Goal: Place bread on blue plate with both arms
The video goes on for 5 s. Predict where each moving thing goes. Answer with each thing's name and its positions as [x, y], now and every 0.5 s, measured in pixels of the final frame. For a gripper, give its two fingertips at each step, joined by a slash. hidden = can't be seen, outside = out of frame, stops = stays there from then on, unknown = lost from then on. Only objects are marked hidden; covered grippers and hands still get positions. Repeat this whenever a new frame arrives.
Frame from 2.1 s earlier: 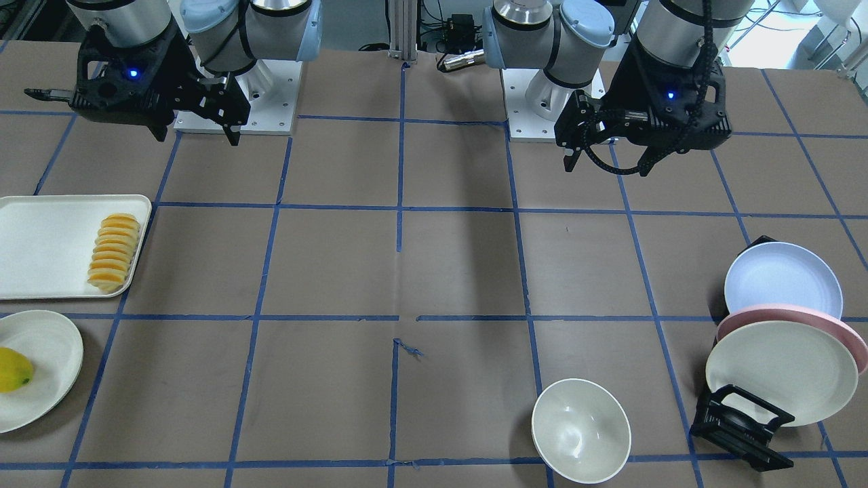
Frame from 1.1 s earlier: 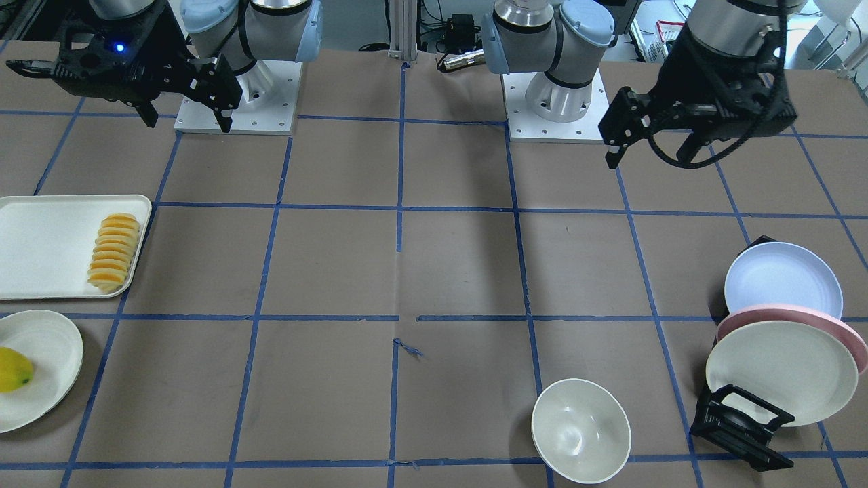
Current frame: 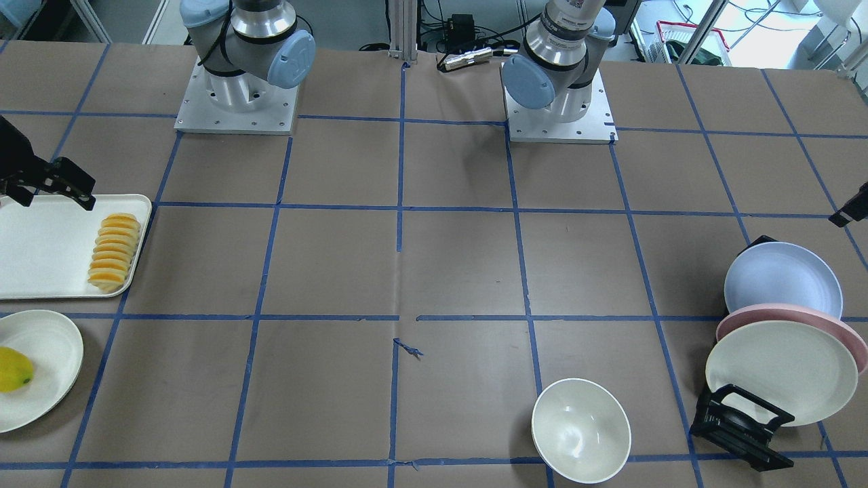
sliced yellow bread loaf: [114, 252] [114, 252] [114, 252] [114, 252] [115, 252] [116, 251] [103, 247] [93, 243] [117, 237] [142, 232] [186, 234]
blue plate: [783, 287] [781, 288] [780, 288] [779, 289] [778, 283] [782, 272] [761, 232] [731, 198] [610, 227] [490, 256] [410, 277]
robot's left gripper: [864, 193]/[835, 221] [842, 237]/[815, 265] [824, 253]/[804, 273] [810, 261]/[808, 264] [809, 262]/[809, 262] [818, 246]/[818, 246] [838, 196]/[838, 196] [784, 175]/[784, 175] [629, 225]/[629, 225] [497, 255]/[497, 255] [455, 262]/[455, 262]
robot's right gripper: [92, 206]/[35, 202] [115, 231]/[64, 230] [130, 249]/[82, 252] [135, 251]/[88, 254] [135, 251]/[95, 254] [125, 254]/[113, 255] [117, 254]/[109, 254] [93, 246]/[88, 246] [89, 235]/[83, 234] [121, 233]/[115, 232] [185, 232]/[178, 231]

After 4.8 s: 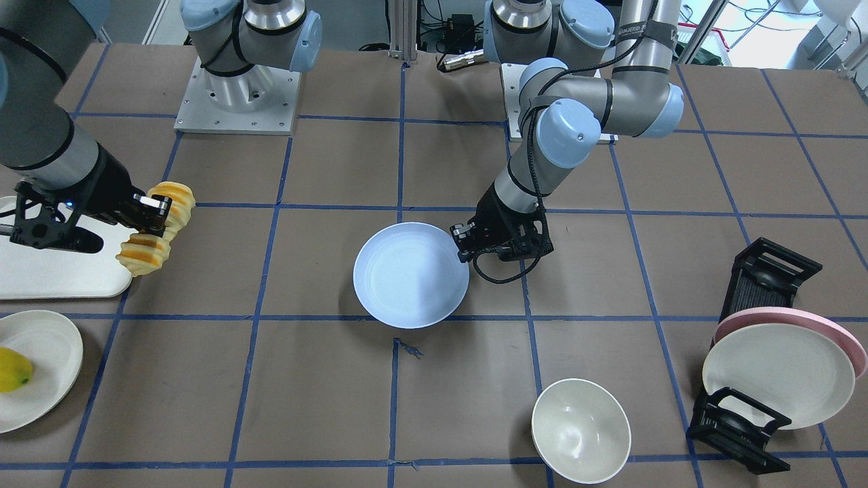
sliced yellow bread loaf: [157, 228] [241, 245] [326, 263] [380, 275] [403, 282] stops
robot's left gripper: [464, 259]/[464, 259] [458, 269]/[442, 271] [527, 270]/[477, 271] [624, 209]/[562, 208] [636, 183]/[571, 181] [637, 182]/[571, 180] [640, 195]/[573, 193] stops
robot's right gripper: [162, 232]/[156, 232] [234, 233]/[228, 232] [323, 244]/[318, 244] [398, 263]/[393, 263] [408, 274]/[398, 274] [420, 275]/[380, 278] [376, 252]/[322, 254] [269, 190]/[206, 187] [273, 164]/[212, 164] [270, 148]/[207, 147] [249, 149]/[185, 144]

